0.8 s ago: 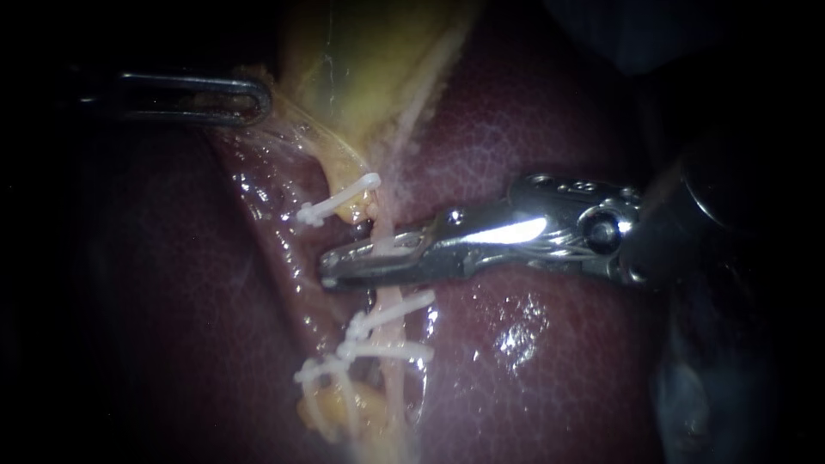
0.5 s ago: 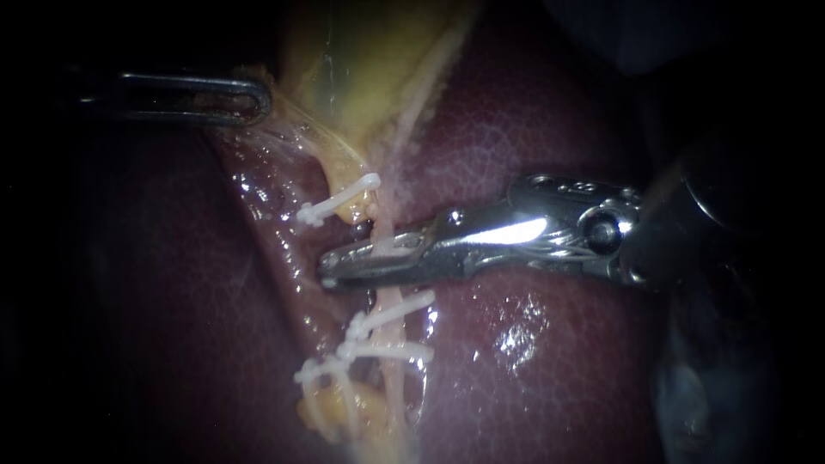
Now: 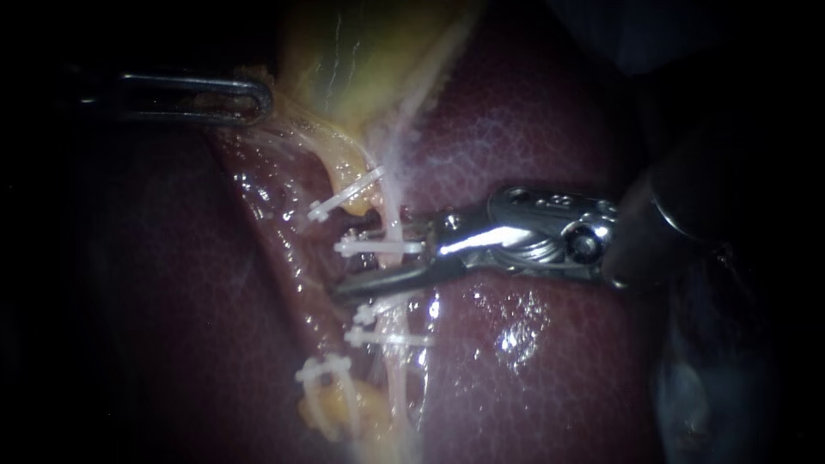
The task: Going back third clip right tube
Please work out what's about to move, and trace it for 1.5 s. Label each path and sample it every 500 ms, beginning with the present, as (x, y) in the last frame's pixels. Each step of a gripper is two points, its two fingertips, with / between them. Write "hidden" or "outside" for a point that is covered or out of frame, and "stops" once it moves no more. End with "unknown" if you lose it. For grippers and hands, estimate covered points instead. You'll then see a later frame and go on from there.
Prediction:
white surgical clip: (379, 246) (379, 255) (378, 255) (389, 263)
left gripper: (272, 98)/(268, 108) (272, 99)/(268, 110) (272, 99)/(268, 110) (293, 110)/(288, 122)
right gripper: (344, 237)/(334, 293) (400, 237)/(378, 304) (472, 237)/(477, 321) (493, 227)/(492, 313)

